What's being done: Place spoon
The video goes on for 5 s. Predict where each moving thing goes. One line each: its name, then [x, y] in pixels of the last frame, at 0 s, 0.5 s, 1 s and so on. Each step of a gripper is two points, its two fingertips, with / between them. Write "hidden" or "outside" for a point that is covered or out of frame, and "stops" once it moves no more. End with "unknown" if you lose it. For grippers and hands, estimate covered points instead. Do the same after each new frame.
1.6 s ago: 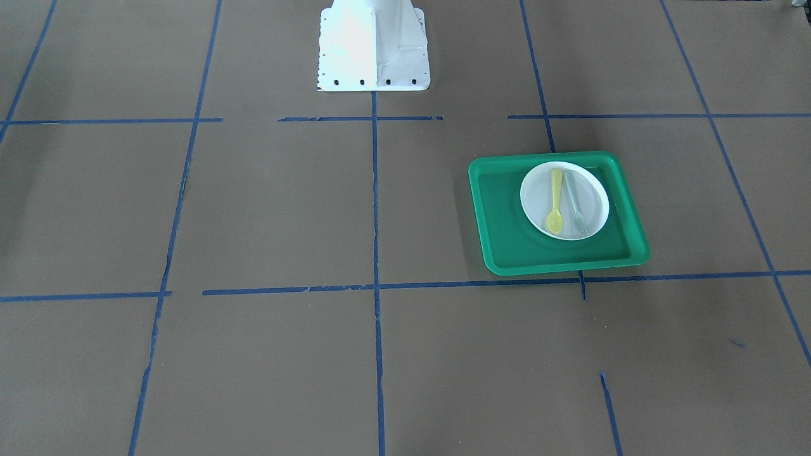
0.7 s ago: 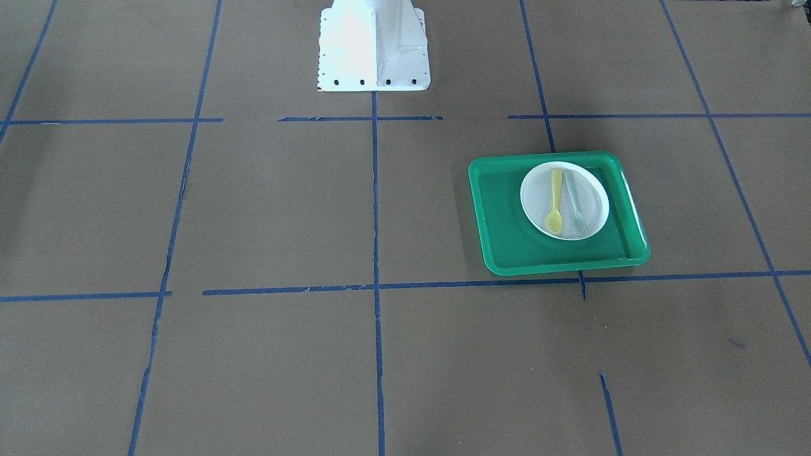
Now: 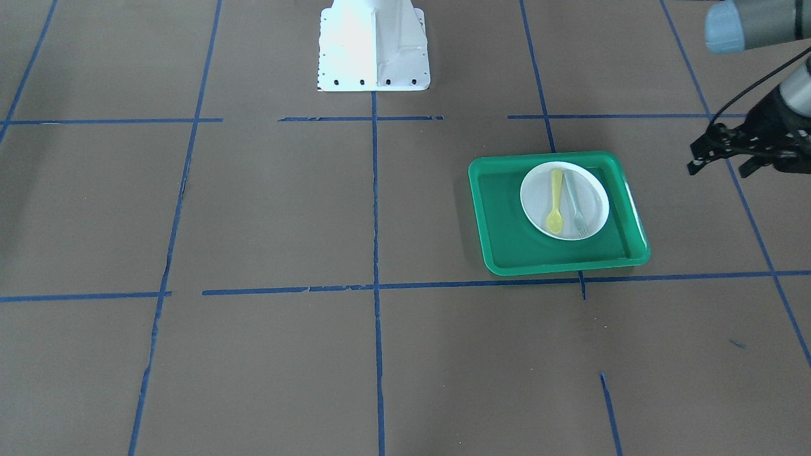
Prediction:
robot's left gripper: [703, 179]/[654, 179] [621, 186]/[576, 188] [585, 203]/[548, 204] [569, 208]/[541, 208] [566, 210]/[540, 210] [567, 211]/[543, 212] [559, 211]/[548, 211] [557, 208]/[551, 208] [569, 195]/[562, 195] [566, 193]/[558, 193] [523, 201]/[516, 201]

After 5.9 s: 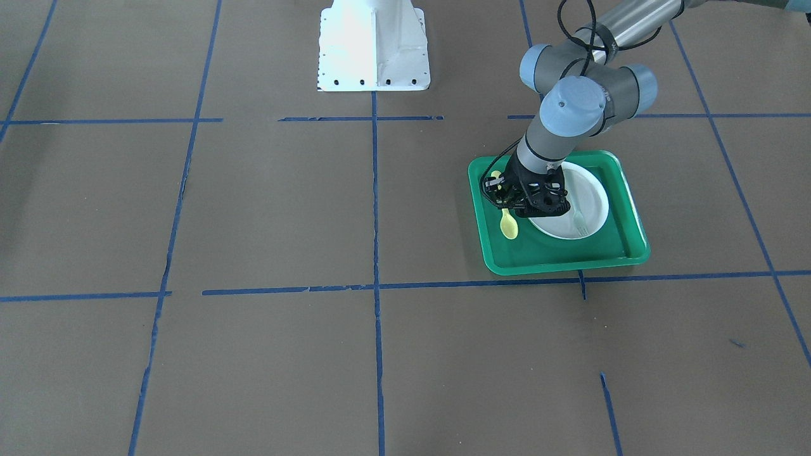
robot's left gripper: [504, 215]/[497, 215] [506, 214]/[493, 214] [520, 204]/[487, 203] [597, 195]/[545, 194] [734, 201]/[673, 191] outside/[803, 170] outside outside outside stops

